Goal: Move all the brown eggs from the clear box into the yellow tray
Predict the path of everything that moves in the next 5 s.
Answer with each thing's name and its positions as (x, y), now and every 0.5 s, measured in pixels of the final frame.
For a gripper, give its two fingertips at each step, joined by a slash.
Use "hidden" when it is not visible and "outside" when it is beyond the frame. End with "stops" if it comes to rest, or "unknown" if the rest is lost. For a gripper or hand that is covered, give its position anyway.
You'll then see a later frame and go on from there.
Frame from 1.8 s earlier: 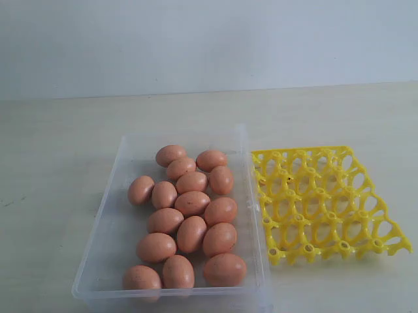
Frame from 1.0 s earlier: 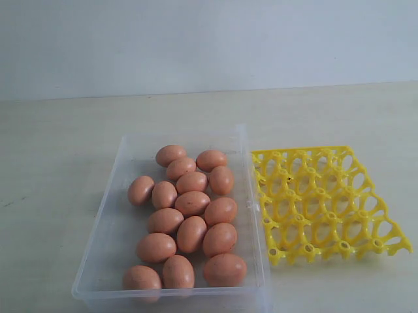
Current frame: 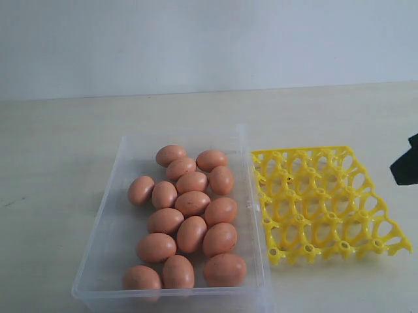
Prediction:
brown egg: (191, 234) (191, 234) (191, 234) (191, 236) (192, 244) (196, 240) (205, 213) (271, 128) (274, 137) (275, 147) (276, 153)
brown egg: (219, 239) (219, 239) (219, 239) (221, 241) (228, 248) (233, 248) (233, 243) (233, 240) stops
brown egg: (178, 275) (178, 275) (178, 275) (178, 276) (181, 278) (187, 276) stops
brown egg: (225, 270) (225, 270) (225, 270) (225, 271) (229, 278) (234, 281) (234, 279) (233, 272) stops
robot's right gripper: (395, 173)/outside (300, 146)/(327, 133) (203, 212)/(229, 199) (165, 213)/(193, 205) (176, 249)/(206, 240) (178, 245)/(205, 235) (170, 219)/(196, 206) (251, 122)/(277, 110) (255, 140)/(279, 130) (260, 140)/(284, 130) (260, 153)/(283, 144)

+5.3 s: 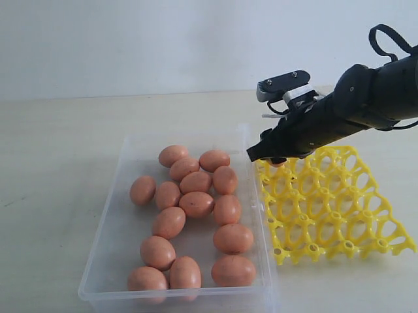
brown egg: (169, 223) (169, 223) (169, 223) (169, 223) (169, 223) (159, 224) (156, 215) (179, 172) (282, 142) (330, 134) (314, 148)
robot's right gripper: (259, 155)/(282, 146) (258, 152)/(283, 143) (259, 141)/(284, 132) (192, 135)/(193, 135) (155, 211)/(185, 199) (147, 236)/(177, 225) (146, 239)/(173, 230) (171, 181)/(195, 163) (270, 155)/(296, 140) (332, 146)/(359, 127) (314, 153)/(334, 131)

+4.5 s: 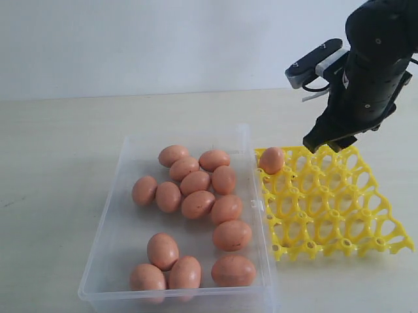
brown egg: (330, 134) (314, 148) (301, 159) (300, 160) stops
robot's right gripper: (332, 146)/(359, 127) (314, 153)/(334, 131) (307, 160)/(324, 136) (306, 163)/(324, 141) (306, 165)/(325, 142) (303, 153)/(325, 132) (212, 165)/(213, 165) (178, 219)/(206, 210) (166, 180)/(196, 168) (177, 185)/(206, 175) (150, 186)/(179, 177)

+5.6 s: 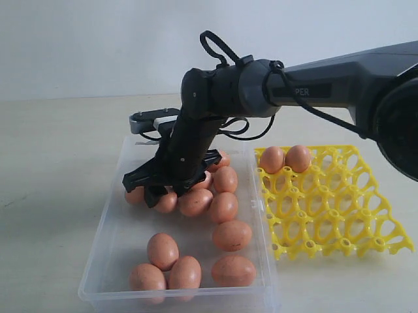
brown egg: (165, 199) (165, 199) (181, 169) (218, 142) (335, 128) (338, 147) (334, 148) (333, 152) (331, 155) (325, 158) (325, 158)
robot's right gripper: (150, 203)/(177, 193) (146, 202)/(173, 193) (154, 199)/(178, 187) (183, 131)/(210, 119) (306, 114)/(337, 111) (314, 138)/(343, 136) (313, 131)/(341, 129) (313, 143)/(340, 142) (310, 143)/(343, 140) (310, 113)/(335, 111) (241, 139)/(247, 138)

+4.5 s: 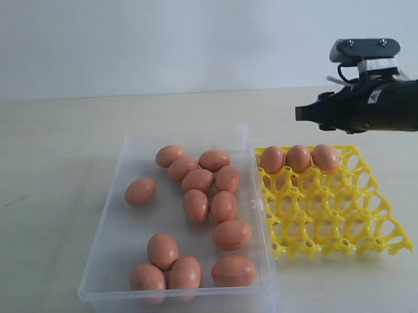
brown egg: (196, 205) (196, 205) (196, 205) (195, 208) (191, 208) (209, 181) (313, 132) (344, 134) (353, 147) (350, 150) (347, 153)
brown egg: (223, 207) (223, 207) (223, 207) (227, 207) (233, 209) (215, 209) (169, 213) (144, 217) (128, 220) stops
robot's right gripper: (310, 113)/(335, 111) (241, 139)/(247, 138) (178, 196)/(210, 184) (168, 205)/(199, 191) (175, 224)/(201, 212) (166, 182)/(193, 169) (270, 119)/(299, 113) (342, 133)/(373, 133) (335, 147)/(363, 146) (333, 144)/(366, 144) (319, 115)/(343, 114)

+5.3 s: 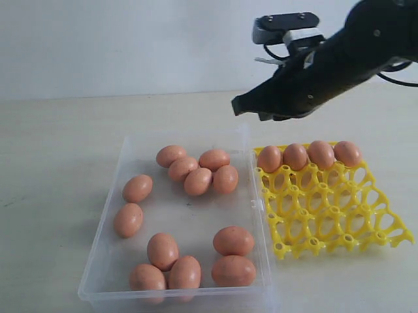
brown egg: (183, 168) (183, 168) (183, 168) (181, 169) (178, 170) (179, 170) (180, 170) (193, 154) (232, 135) (284, 135) (295, 140)
brown egg: (225, 179) (225, 179) (225, 179) (225, 180) (225, 181) (229, 186) (233, 191) (226, 205) (214, 208) (192, 194) (185, 190)
brown egg: (198, 181) (198, 181) (198, 181) (198, 182) (196, 183) (192, 186) (188, 189) (181, 188) (166, 186) (160, 184) (159, 185)
robot's right gripper: (263, 113)/(265, 113) (202, 135)/(229, 130) (182, 150)/(209, 146) (176, 164)/(202, 162) (168, 169)/(194, 171) (165, 173)/(190, 175) (165, 173)/(190, 174) (174, 156)/(198, 150) (202, 140)/(226, 128) (274, 143)/(300, 132) (274, 158)/(300, 148)

